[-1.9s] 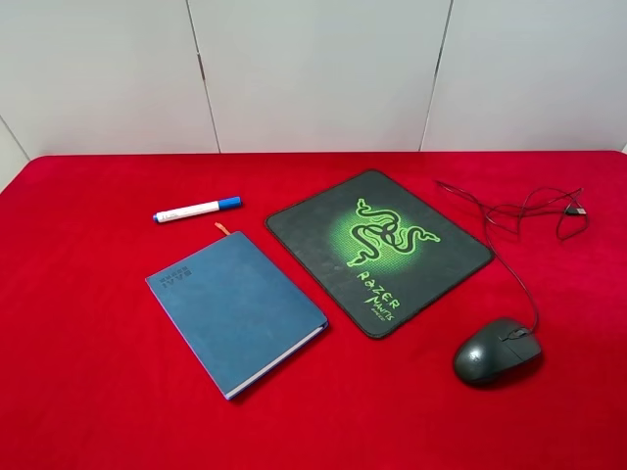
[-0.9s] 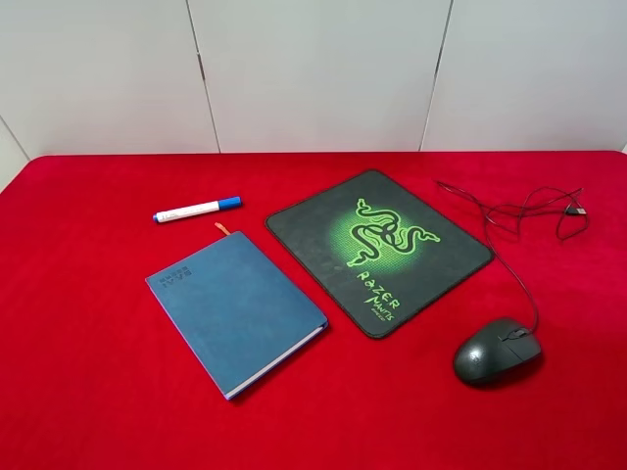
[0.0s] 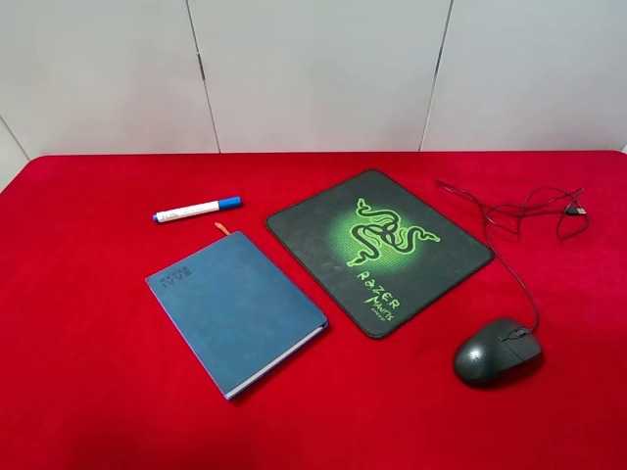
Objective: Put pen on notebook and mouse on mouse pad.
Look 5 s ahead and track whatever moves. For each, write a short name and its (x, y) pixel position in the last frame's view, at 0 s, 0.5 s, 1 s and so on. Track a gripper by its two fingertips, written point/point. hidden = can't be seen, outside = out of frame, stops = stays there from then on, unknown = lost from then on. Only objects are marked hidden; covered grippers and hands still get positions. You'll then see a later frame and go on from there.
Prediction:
white marker pen with blue cap: (197, 210) (197, 210) (197, 210) (197, 210) (197, 210) (197, 210) (197, 210) (197, 209) (195, 209) (190, 190) (182, 144)
left gripper: outside (3, 147)/(59, 167) (68, 157)/(128, 176) (113, 174)/(158, 198) (152, 183)/(187, 216) (163, 198)/(194, 231) (171, 203)/(198, 235) (181, 209)/(195, 227) (185, 210)/(190, 218) (179, 193)/(184, 202) (172, 149)/(178, 158)

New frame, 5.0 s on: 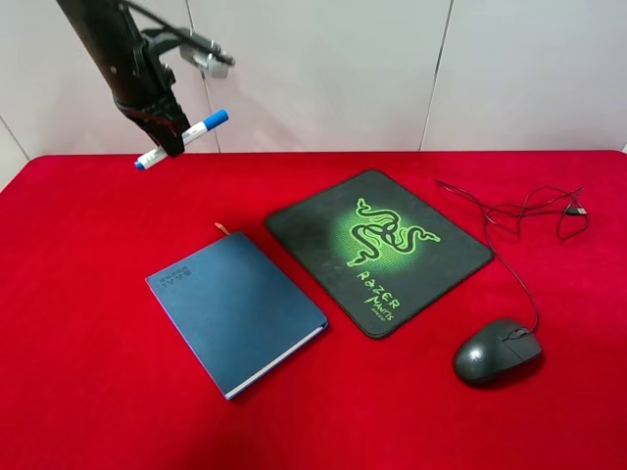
white marker pen with blue cap: (181, 140) (190, 166) (221, 220) (237, 263) (227, 279) (220, 289) (224, 293) (231, 301) stops
left gripper: (171, 145)/(177, 155) (180, 170)/(186, 180) (211, 226)/(217, 237) (227, 270)/(234, 281) (217, 287)/(224, 298) (210, 297)/(218, 308) (205, 296)/(224, 312) (188, 288)/(236, 320) (174, 272)/(240, 311) (129, 238)/(199, 279) (42, 186)/(111, 223)

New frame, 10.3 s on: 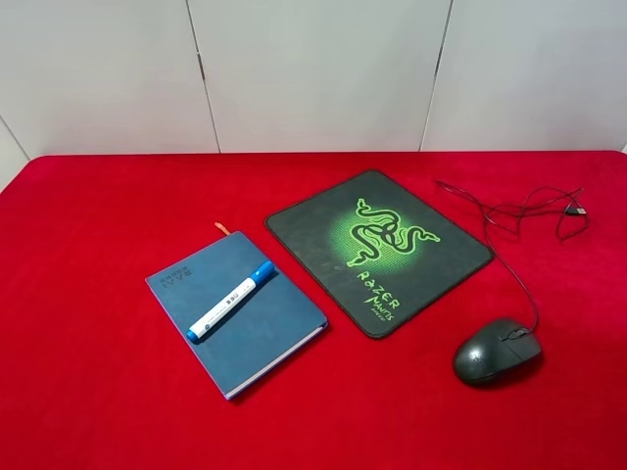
black wired mouse: (497, 352) (497, 352) (497, 352) (497, 352) (497, 352) (497, 352) (497, 352) (497, 352) (497, 352) (496, 335) (494, 308)
right gripper: outside outside (533, 208)/(608, 270) (490, 274)/(578, 345) (475, 297)/(556, 362) (464, 310)/(538, 373) (461, 316)/(528, 381) (462, 321)/(524, 387) (469, 329)/(519, 380) (470, 316)/(515, 357) (466, 290)/(515, 328)

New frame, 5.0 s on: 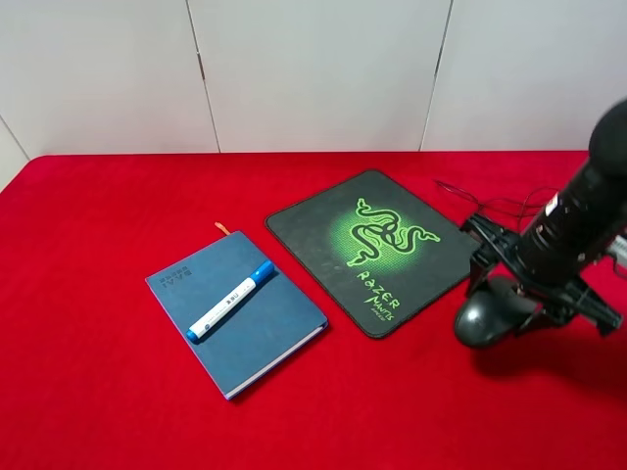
black wired mouse: (495, 312) (483, 257) (458, 234) (419, 230) (388, 229) (393, 232) (393, 235) (390, 238) stops
right gripper: (467, 295)/(515, 333) (454, 244)/(505, 275) (431, 221)/(478, 253) (393, 218)/(437, 245) (363, 219)/(405, 240) (369, 225)/(412, 242) (370, 227)/(412, 244) (361, 227)/(414, 243) (359, 219)/(425, 234) (375, 196)/(446, 209) (411, 159)/(489, 161)

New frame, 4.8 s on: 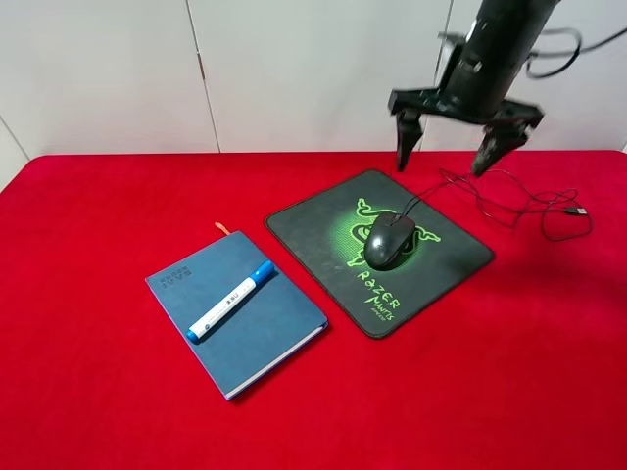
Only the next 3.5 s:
right gripper: (401, 170)/(476, 174) (433, 136)/(517, 134) (526, 168)/(625, 155) outside outside outside outside outside

